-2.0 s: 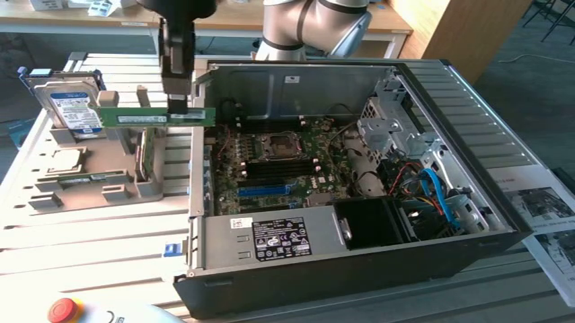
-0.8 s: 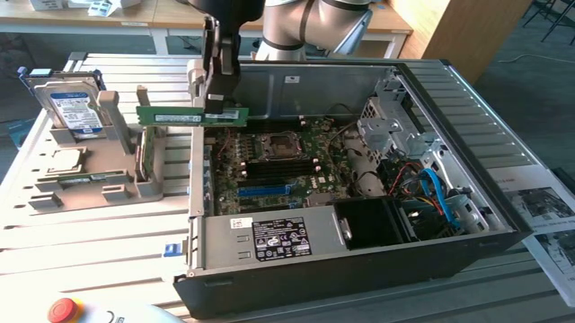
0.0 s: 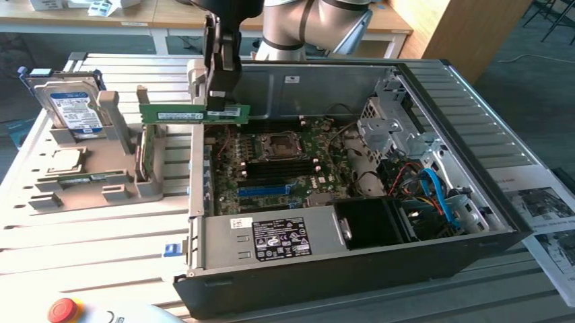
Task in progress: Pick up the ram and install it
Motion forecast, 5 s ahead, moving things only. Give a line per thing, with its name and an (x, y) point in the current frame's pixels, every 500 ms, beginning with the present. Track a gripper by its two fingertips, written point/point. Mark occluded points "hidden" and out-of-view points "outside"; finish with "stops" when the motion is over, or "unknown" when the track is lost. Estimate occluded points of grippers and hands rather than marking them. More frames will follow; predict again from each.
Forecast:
green RAM stick: (195, 114) (195, 114) (195, 114) (196, 113) (198, 113) (200, 114) (202, 114) (214, 114) (226, 114) (238, 115) (250, 115)
gripper: (213, 109)/(213, 110) (213, 109)/(213, 110) (213, 108)/(213, 109) (214, 108)/(214, 109) (216, 108)/(216, 109) (218, 108)/(218, 109) (219, 108)/(219, 109) (220, 108)/(220, 108) (232, 107)/(232, 108) (249, 108)/(249, 109) (267, 108)/(267, 109)

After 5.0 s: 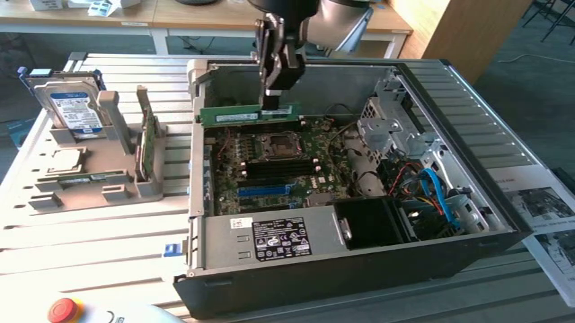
green RAM stick: (250, 115) (267, 115) (284, 116) (291, 116) (292, 114) (291, 110) (290, 105) (289, 102) stops
gripper: (267, 108)/(267, 109) (284, 109)/(284, 109) (300, 109)/(301, 109) (309, 109)/(310, 109) (309, 108)/(309, 109) (307, 103)/(308, 104) (305, 97)/(306, 98) (304, 94)/(305, 95) stops

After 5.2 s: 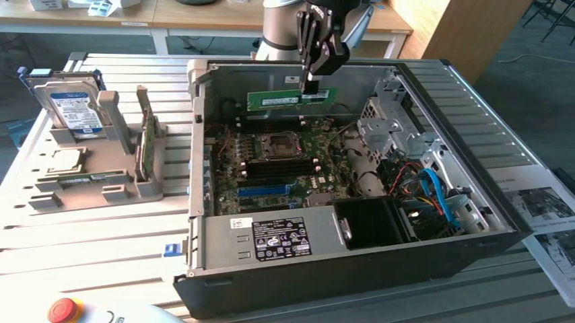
gripper: (307, 92)/(307, 93) (307, 91)/(307, 92) (307, 91)/(307, 92) (306, 92)/(307, 93) (306, 92)/(307, 93) (306, 93)/(307, 94) (306, 93)/(306, 94) (306, 95)/(306, 95) (305, 98)/(305, 99) (304, 103)/(304, 103) (304, 105)/(304, 106)

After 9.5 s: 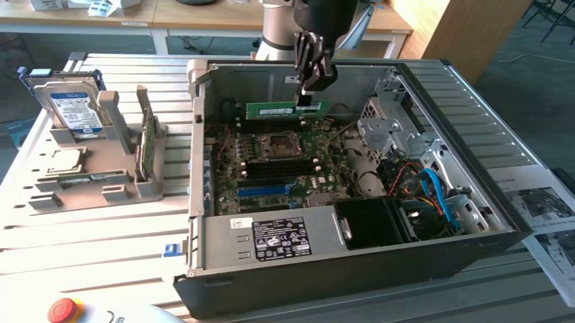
green RAM stick: (287, 110) (286, 114) (286, 118) (285, 120) (285, 121) (285, 122) (285, 125) (283, 129) (283, 132) (283, 134) (282, 136)
gripper: (300, 104)/(301, 105) (300, 109)/(300, 109) (299, 112)/(299, 113) (298, 115)/(298, 116) (298, 116)/(298, 117) (298, 117)/(298, 117) (297, 121)/(297, 121) (296, 125)/(297, 125) (296, 129)/(296, 130) (295, 133)/(295, 133) (294, 136)/(295, 137)

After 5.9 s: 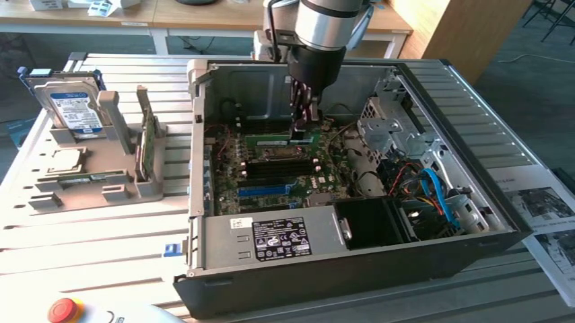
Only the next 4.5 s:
green RAM stick: (282, 141) (282, 143) (282, 145) (281, 147) (281, 149) (281, 152) stops
gripper: (294, 138)/(295, 138) (294, 138)/(295, 139) (294, 141)/(294, 141) (293, 144)/(293, 145) (293, 147)/(293, 148) (292, 150)/(292, 151) stops

